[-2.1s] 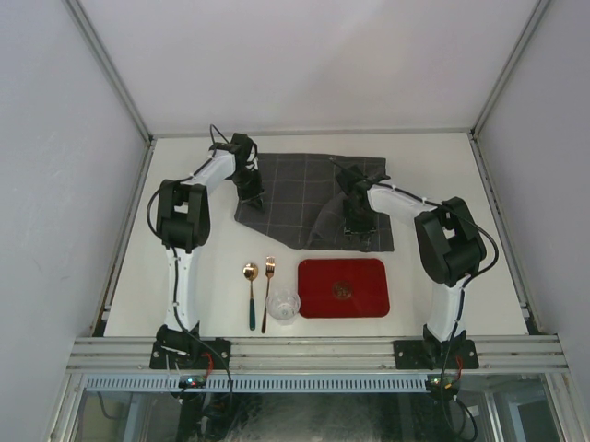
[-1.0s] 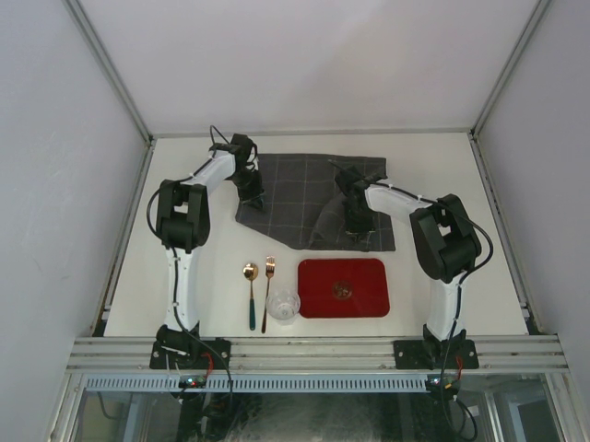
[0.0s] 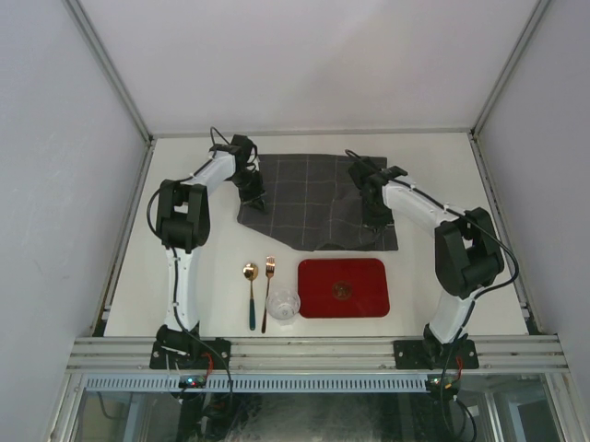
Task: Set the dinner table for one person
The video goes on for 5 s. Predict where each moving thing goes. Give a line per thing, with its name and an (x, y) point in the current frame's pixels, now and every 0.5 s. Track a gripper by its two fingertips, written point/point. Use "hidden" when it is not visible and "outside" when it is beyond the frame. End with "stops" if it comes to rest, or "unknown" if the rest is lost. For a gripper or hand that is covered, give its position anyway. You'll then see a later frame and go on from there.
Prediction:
robot's left gripper: (267, 212)/(267, 212) (267, 212)/(267, 212) (268, 213)/(268, 213) (268, 213)/(268, 213) (268, 213)/(268, 213) (268, 213)/(268, 213) (268, 213)/(268, 213) (269, 213)/(269, 213) (269, 214)/(269, 214) (261, 212)/(267, 210) (254, 207)/(263, 204)
robot's right gripper: (378, 230)/(378, 230) (393, 239)/(393, 239) (397, 242)/(398, 242) (396, 245)/(410, 245) (379, 213)/(393, 214) (385, 209)/(396, 210) (390, 209)/(391, 209) (397, 206)/(397, 206) (396, 207)/(412, 208) (376, 200)/(406, 202) (344, 203)/(374, 203)

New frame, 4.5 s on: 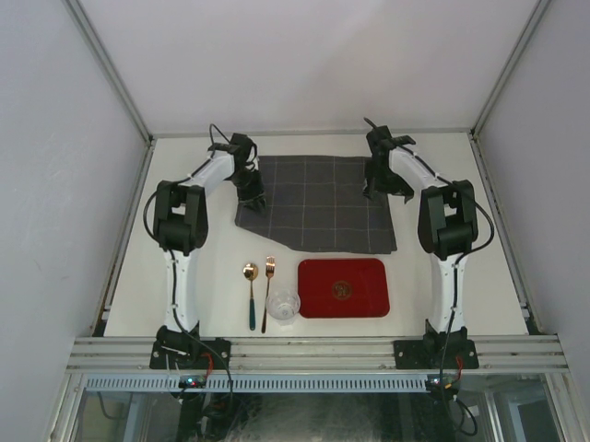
dark gray checked placemat: (318, 203) (318, 203) (318, 203) (318, 203) (318, 203) (318, 203) (319, 202) (323, 198) (327, 195) stops
robot's left gripper: (261, 212)/(267, 210) (253, 207)/(262, 204) (231, 169)/(241, 164) (235, 187)/(245, 182) (236, 187)/(245, 181) (239, 191)/(248, 186) (248, 191)/(248, 191) (252, 190)/(252, 190) (262, 176)/(262, 176) (265, 159)/(265, 159) (263, 162)/(264, 161)
robot's right gripper: (374, 200)/(404, 201) (345, 203)/(375, 203) (363, 178)/(392, 183) (361, 181)/(389, 187) (365, 179)/(392, 186) (365, 177)/(391, 183) (374, 178)/(377, 179) (376, 175)/(377, 175) (382, 174)/(383, 174) (384, 174)/(384, 174) (375, 168)/(394, 175)

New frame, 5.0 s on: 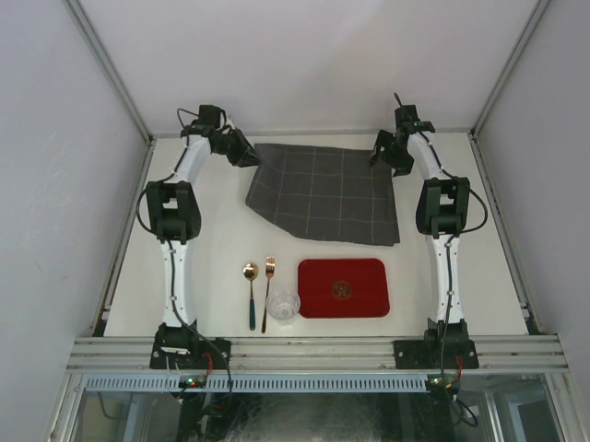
robot's left gripper: (262, 163)/(264, 161) (254, 172)/(260, 166) (230, 179)/(249, 168) (227, 191)/(247, 181) (231, 201)/(251, 191) (243, 200)/(261, 190) (252, 205)/(268, 194) (255, 216)/(270, 205) (259, 213)/(273, 201) (263, 213)/(275, 200) (266, 214)/(277, 200)
robot's right gripper: (374, 167)/(395, 176) (366, 173)/(394, 179) (329, 191)/(358, 190) (326, 207)/(355, 205) (327, 208)/(355, 207) (329, 208)/(357, 207) (330, 202)/(358, 203) (333, 197)/(361, 198) stops

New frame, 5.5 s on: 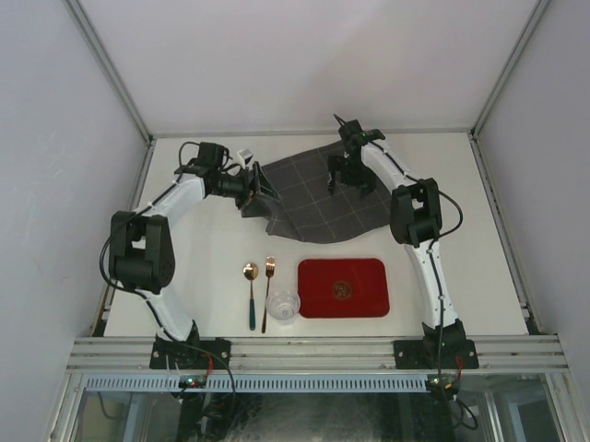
dark gray checked placemat: (325, 192) (323, 195) (324, 196) (326, 197) (328, 198) (331, 200) stops
robot's left gripper: (272, 213)/(283, 200) (270, 224)/(281, 210) (269, 225)/(282, 212) (270, 221)/(283, 207) (272, 223)/(284, 208) (264, 216)/(278, 203) (253, 214)/(269, 205) (261, 196)/(280, 193) (263, 205)/(280, 204) (276, 214)/(279, 213) (276, 221)/(276, 221)
robot's right gripper: (335, 195)/(363, 196) (336, 195)/(363, 196) (337, 194)/(365, 195) (340, 194)/(368, 195) (342, 195)/(370, 196) (349, 203)/(378, 205) (347, 206)/(376, 206) (347, 206)/(376, 206) (358, 193)/(389, 192) (363, 199)/(394, 199) (378, 206)/(379, 206)

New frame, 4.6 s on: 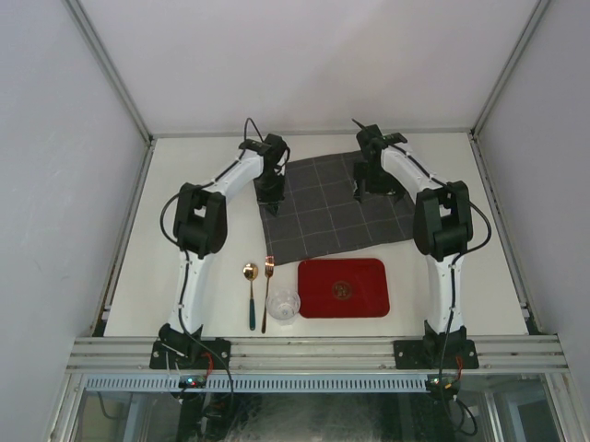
dark gray checked placemat: (333, 203) (333, 203) (333, 204) (333, 205) (334, 204) (331, 203) (327, 201) (324, 201) (318, 205) (314, 205) (312, 207)
robot's left gripper: (277, 216)/(277, 216) (276, 223)/(276, 223) (278, 227)/(278, 227) (275, 226)/(275, 226) (271, 214)/(271, 214) (267, 210)/(267, 210) (259, 205)/(259, 205) (259, 207)/(259, 207) (252, 213)/(252, 213) (244, 213)/(244, 213) (242, 214)/(242, 214)
robot's right gripper: (364, 202)/(394, 202) (379, 206)/(379, 206) (377, 214)/(378, 214) (373, 220)/(373, 220) (368, 222)/(368, 222) (362, 222)/(363, 222) (358, 222)/(358, 222) (352, 221)/(353, 221) (347, 223)/(348, 223) (345, 225)/(346, 225) (343, 227)/(343, 227)

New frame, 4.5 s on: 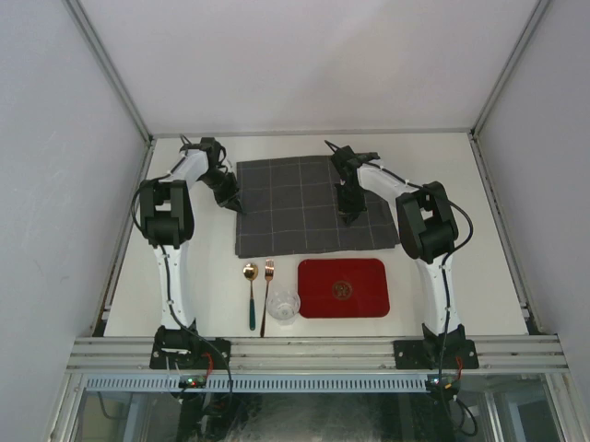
robot's left gripper: (244, 213)/(244, 213) (241, 214)/(241, 214) (239, 213)/(239, 213) (230, 215)/(244, 207) (228, 201)/(247, 191) (227, 199)/(246, 191) (228, 205)/(248, 198) (238, 229)/(258, 225) (239, 228)/(254, 225) (242, 226)/(249, 225) (242, 228)/(248, 227)
robot's right gripper: (345, 225)/(346, 225) (343, 227)/(343, 227) (340, 231)/(340, 231) (337, 232)/(342, 232) (336, 235)/(360, 233) (340, 229)/(373, 228) (364, 254)/(399, 256) (372, 279)/(404, 282) (375, 287)/(393, 289) (376, 289)/(387, 290) (382, 289)/(383, 289)

